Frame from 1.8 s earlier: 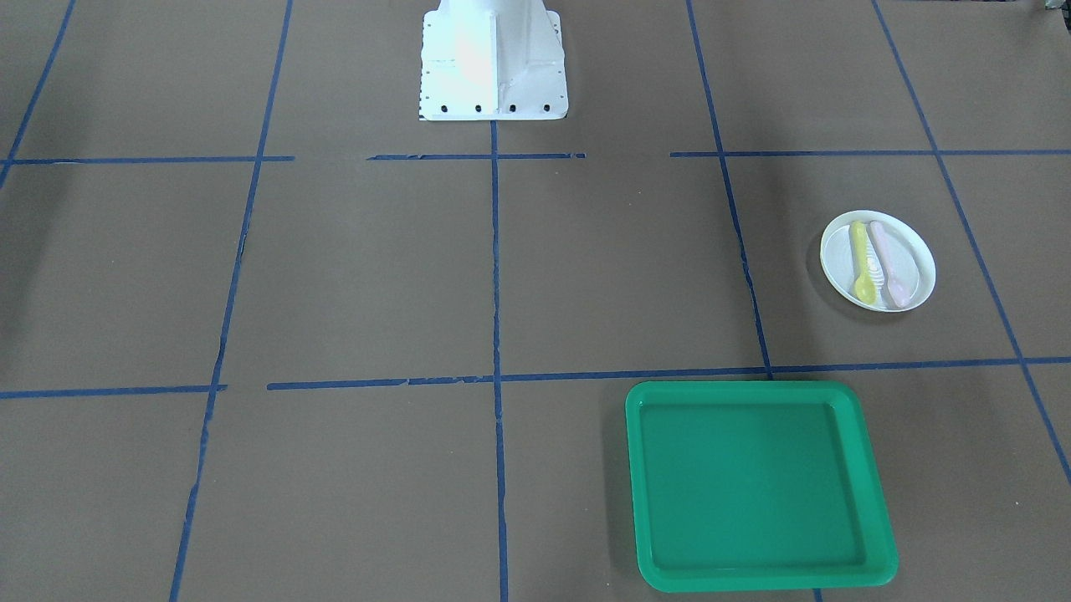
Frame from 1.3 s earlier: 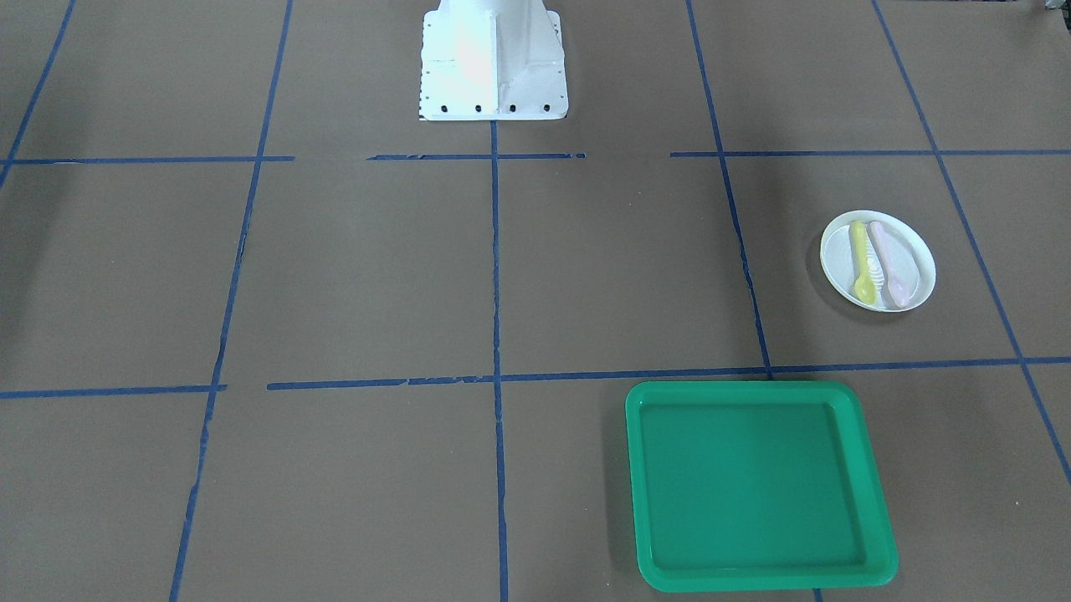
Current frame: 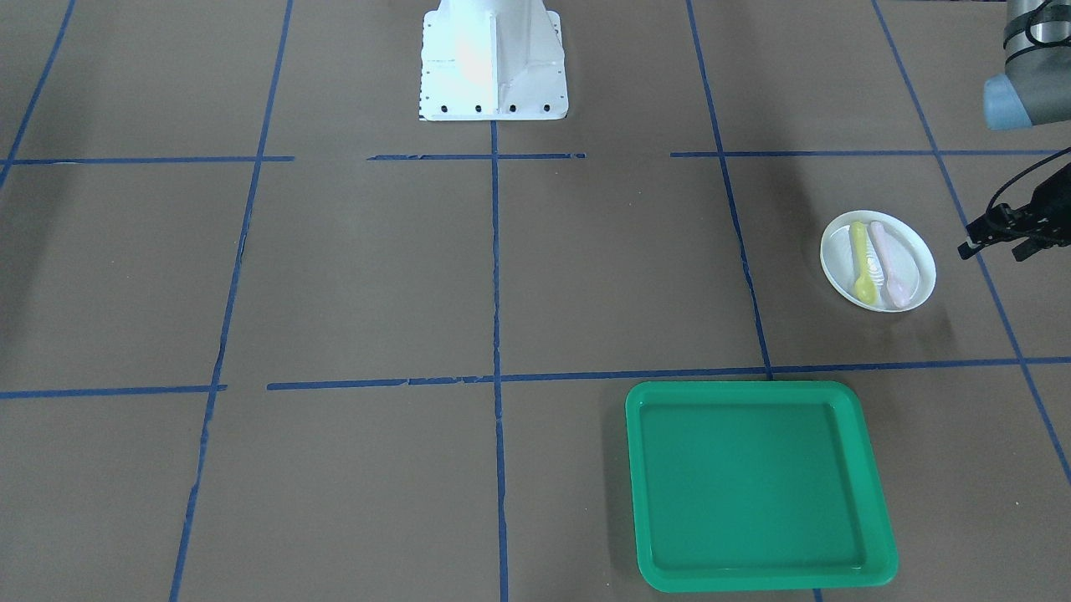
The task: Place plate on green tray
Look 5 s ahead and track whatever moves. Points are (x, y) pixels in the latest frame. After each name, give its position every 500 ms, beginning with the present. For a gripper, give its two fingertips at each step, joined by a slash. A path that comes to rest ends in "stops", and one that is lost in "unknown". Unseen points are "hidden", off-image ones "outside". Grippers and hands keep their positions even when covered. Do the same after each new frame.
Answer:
white plate: (877, 261) (877, 261) (877, 261) (877, 261) (877, 261) (877, 261) (877, 259) (877, 242) (873, 249) (865, 285) (836, 346)
yellow plastic spoon: (862, 263) (862, 263) (862, 263) (862, 263) (862, 263) (861, 263) (860, 261) (858, 244) (853, 252) (845, 291) (818, 355)
pink plastic spoon: (889, 264) (889, 264) (889, 264) (889, 264) (889, 264) (889, 264) (889, 262) (889, 245) (886, 252) (879, 287) (849, 345)
robot's left gripper: (1011, 257)/(960, 255) (970, 265)/(921, 264) (955, 265)/(907, 263) (947, 267)/(909, 265) (944, 267)/(909, 265) (936, 266)/(906, 265) (921, 264)/(919, 264) (917, 248)/(915, 247) (931, 234)/(930, 234) (918, 270)/(917, 270) (893, 346)/(891, 346)

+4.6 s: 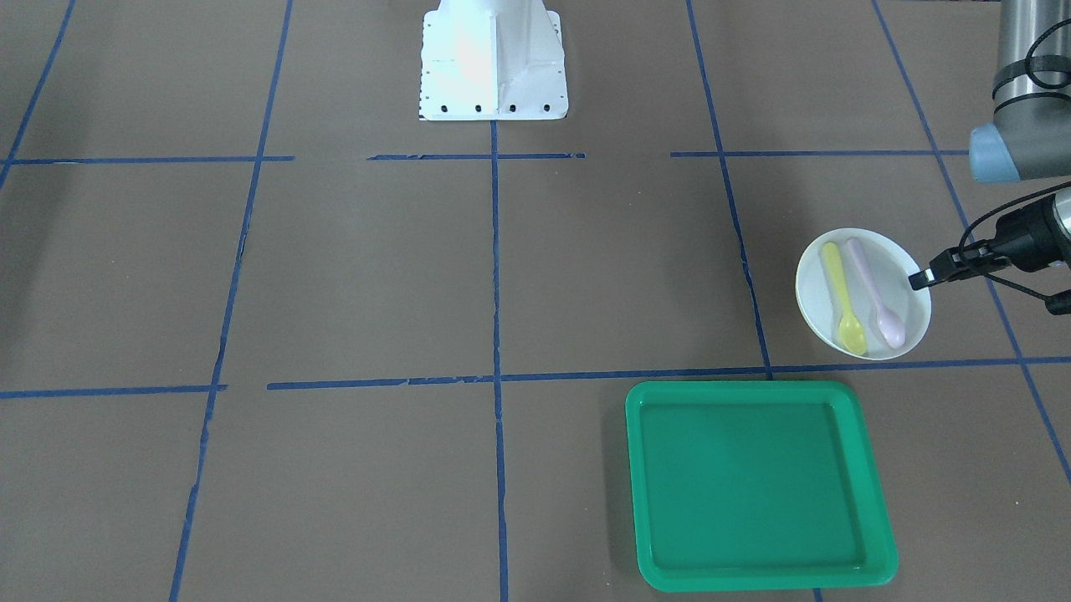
white plate: (864, 294) (827, 362) (790, 430) (768, 466) (761, 469) stops
yellow plastic spoon: (843, 301) (810, 372) (776, 443) (754, 481) (746, 483) stops
pink plastic spoon: (877, 296) (840, 361) (802, 426) (779, 461) (770, 465) (762, 468) stops
robot's left gripper: (913, 284)/(912, 284) (884, 363)/(883, 363) (833, 413)/(832, 414) (803, 426)/(802, 427) (807, 419)/(798, 428) (830, 407)/(801, 432) (870, 381)/(839, 400) (951, 340)/(906, 341) outside/(1014, 310) outside outside

